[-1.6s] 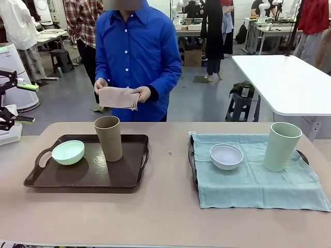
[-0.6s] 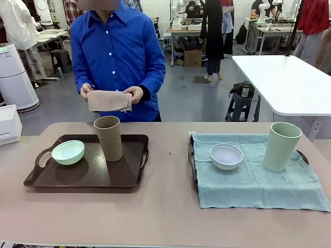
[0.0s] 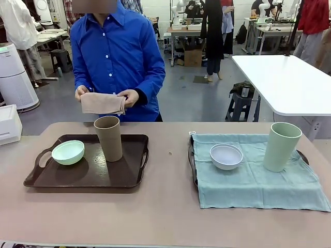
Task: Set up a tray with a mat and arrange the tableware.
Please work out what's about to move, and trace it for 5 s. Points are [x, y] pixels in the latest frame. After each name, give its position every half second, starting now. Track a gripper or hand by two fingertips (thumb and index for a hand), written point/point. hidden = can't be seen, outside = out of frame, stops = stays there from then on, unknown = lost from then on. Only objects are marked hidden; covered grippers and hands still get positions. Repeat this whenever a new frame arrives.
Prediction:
beige cloth mat: [103, 103] [109, 99] [115, 95] [121, 91] [124, 91] [124, 95] [124, 97] [124, 97] [127, 101] [129, 102] [125, 96]
hand on the left: [84, 95]/[83, 99] [91, 87]/[91, 93] [98, 80]/[98, 86] [100, 88]/[101, 95] [102, 91]/[104, 98] [108, 82]/[109, 88] [112, 77]/[112, 82] [112, 78]/[113, 83] [104, 80]/[104, 84] [92, 79]/[92, 83] [83, 75]/[81, 79]
hand on the right: [117, 95]/[122, 100] [123, 94]/[126, 100] [128, 93]/[130, 100] [127, 79]/[126, 84] [124, 70]/[120, 74] [120, 73]/[116, 77] [118, 76]/[115, 79] [121, 76]/[118, 80] [138, 78]/[135, 82] [157, 80]/[154, 85] [168, 81]/[164, 87]
robot's right gripper: outside outside outside outside outside outside [326, 106]/[313, 76] [233, 108]/[217, 92] [198, 137]/[180, 130] [204, 126]/[185, 119] [192, 119]/[179, 120]

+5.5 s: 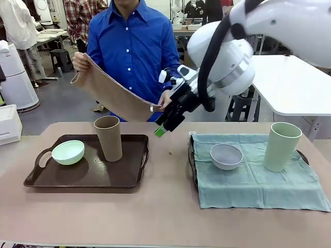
tall brown cup: [109, 138] [109, 138] [109, 138] [109, 138] [109, 138] [109, 138] [109, 138] [108, 139] [106, 141] [104, 142] [102, 142]
beige cloth mat: [116, 95] [117, 98] [121, 100] [124, 101] [128, 102] [128, 102] [128, 104] [128, 105] [127, 105] [123, 107] [123, 103]
hand on the left: [86, 55]/[87, 60] [107, 60]/[108, 63] [120, 67]/[121, 70] [122, 68]/[123, 71] [121, 67]/[122, 70] [121, 68]/[122, 71] [121, 69]/[122, 72] [119, 72]/[119, 75] [115, 74]/[116, 78] [102, 72]/[100, 76] [88, 68]/[85, 73]
hand on the right: [160, 103]/[159, 108] [143, 102]/[142, 108] [129, 79]/[126, 82] [127, 69]/[123, 72] [126, 69]/[123, 71] [125, 70]/[122, 72] [126, 72]/[123, 74] [131, 74]/[128, 77] [137, 77]/[134, 80] [147, 98]/[145, 102] [164, 76]/[162, 81]
robot's left gripper: outside [20, 119]/outside [24, 123]/outside [25, 123]/outside [62, 126]/[39, 129] [54, 131]/[31, 131] [51, 139]/[29, 140] [56, 145]/[34, 146] [61, 149]/[40, 149] [65, 150]/[47, 152] [65, 154]/[52, 155]
robot's right gripper: [159, 124]/[158, 134] [134, 133]/[133, 143] [130, 135]/[127, 145] [128, 134]/[125, 145] [126, 140]/[128, 152] [123, 138]/[124, 150] [120, 139]/[118, 150] [113, 141]/[112, 153] [109, 142]/[108, 154] [105, 142]/[104, 154] [103, 141]/[102, 153]

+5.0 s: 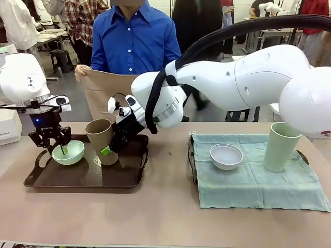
mint green bowl: [68, 152] [70, 153] [57, 134] [43, 114] [35, 102] stops
tall brown cup: [102, 142] [101, 140] [98, 118] [94, 97] [92, 84] stops
beige cloth mat: [123, 103] [122, 106] [114, 108] [106, 109] [97, 125] [82, 155] [81, 173] [81, 173] [84, 171] stops
hand on the left: [88, 68]/[85, 73] [89, 68]/[85, 72] [73, 74]/[69, 80] [57, 81]/[54, 87] [37, 108]/[33, 113] [9, 153]/[5, 153] [26, 151]/[26, 160] [56, 136]/[51, 138] [64, 134]/[56, 136] [67, 131]/[61, 133] [114, 117]/[107, 119]
hand on the right: [164, 76]/[162, 81] [163, 83]/[160, 88] [157, 88]/[155, 93] [150, 93]/[149, 98] [144, 116]/[142, 121] [134, 156]/[135, 162] [133, 151]/[138, 161] [142, 131]/[147, 136] [146, 131]/[151, 134] [149, 130]/[152, 133] [159, 114]/[160, 117]
robot's left gripper: [65, 154]/[52, 155] [58, 154]/[57, 154] [42, 129]/[41, 129] [19, 104]/[18, 104] stops
robot's right gripper: [103, 141]/[102, 153] [100, 145]/[100, 148] [98, 115]/[96, 128] [94, 84]/[90, 99] stops

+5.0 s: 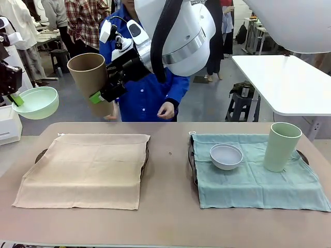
mint green bowl: [35, 103] [48, 120] [55, 137] [61, 145] [66, 152] [68, 156] stops
tall brown cup: [92, 84] [112, 106] [113, 117] [116, 125] [118, 132] [119, 134] [121, 137] stops
hand on the left: [114, 117]/[107, 119] [118, 118]/[117, 123] [116, 118]/[115, 123] [119, 115]/[118, 122] [125, 114]/[123, 120] [134, 114]/[132, 120] [134, 117]/[132, 122] [134, 118]/[132, 123] [135, 118]/[133, 123] [137, 119]/[135, 124] [141, 119]/[138, 124]
hand on the right: [159, 114]/[160, 117] [184, 120]/[188, 122] [181, 120]/[184, 124] [182, 118]/[184, 123] [185, 117]/[188, 122] [194, 118]/[197, 123] [196, 119]/[199, 123] stops
robot's left gripper: [20, 105]/[19, 105] [34, 120]/[33, 120] [42, 138]/[41, 138] [49, 144]/[48, 144] [54, 152]/[53, 152] [56, 156]/[55, 156] [63, 153]/[49, 154] [62, 150]/[43, 150] [51, 144]/[31, 146] [42, 131]/[22, 132] [37, 118]/[14, 118]
robot's right gripper: [95, 85]/[92, 100] [112, 105]/[112, 120] [113, 116]/[113, 130] [116, 128]/[116, 140] [117, 132]/[117, 143] [119, 134]/[119, 145] [121, 134]/[120, 146] [127, 135]/[124, 147] [143, 132]/[135, 140] [177, 125]/[161, 130] [187, 103]/[162, 108]

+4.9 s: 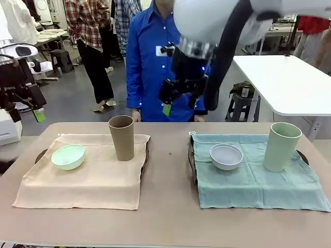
hand on the left: [140, 119]/[138, 124] [145, 119]/[142, 124] [143, 119]/[141, 124] [135, 117]/[132, 123] [132, 116]/[130, 121] [133, 116]/[131, 121] [133, 116]/[131, 122] [133, 116]/[131, 122] [137, 117]/[134, 122] [143, 118]/[140, 123] [149, 119]/[146, 124]
hand on the right: [196, 120]/[199, 125] [200, 119]/[203, 124] [197, 119]/[200, 124] [188, 119]/[192, 122] [186, 118]/[188, 121] [186, 118]/[188, 121] [186, 118]/[188, 121] [186, 118]/[189, 121] [191, 118]/[193, 121] [198, 118]/[201, 121] [205, 119]/[208, 122]
robot's left gripper: [41, 121]/[19, 121] [29, 106]/[2, 105] [32, 112]/[6, 111] [32, 112]/[6, 110] [34, 114]/[9, 113] [36, 105]/[17, 114] [28, 79]/[17, 98] [9, 55]/[7, 84] [4, 59]/[3, 87] [3, 58]/[2, 86] outside
robot's right gripper: [190, 108]/[167, 113] [182, 97]/[157, 103] [184, 98]/[160, 104] [184, 98]/[159, 104] [187, 98]/[164, 104] [225, 78]/[202, 74] [258, 52]/[247, 25] [275, 51]/[285, 11] [279, 67]/[283, 33] [287, 63]/[296, 24] outside

